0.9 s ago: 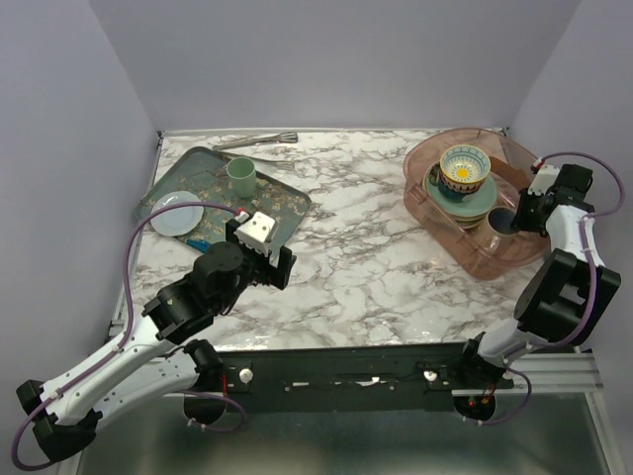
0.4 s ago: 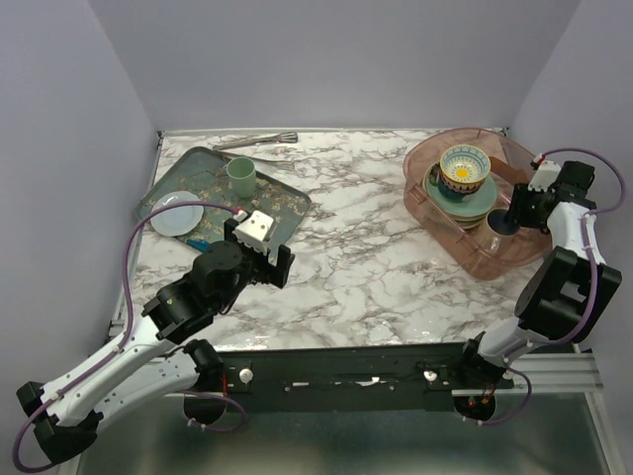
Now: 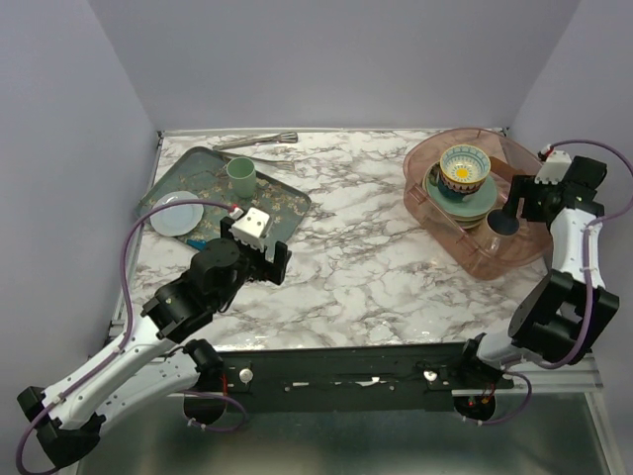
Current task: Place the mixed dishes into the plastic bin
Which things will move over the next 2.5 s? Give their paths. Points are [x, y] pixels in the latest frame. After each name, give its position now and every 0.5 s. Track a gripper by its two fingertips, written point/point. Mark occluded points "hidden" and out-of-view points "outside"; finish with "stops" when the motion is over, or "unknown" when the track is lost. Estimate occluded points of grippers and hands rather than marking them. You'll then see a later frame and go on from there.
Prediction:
robot's left gripper: [256, 235]/[290, 252] [244, 228]/[278, 240] [239, 224]/[272, 232] [217, 220]/[253, 227] [205, 225]/[242, 230] [200, 228]/[238, 232]
robot's right gripper: [504, 209]/[533, 211] [504, 198]/[541, 196] [483, 198]/[520, 189] [475, 203]/[510, 195] [478, 206]/[515, 199] [480, 206]/[517, 199]

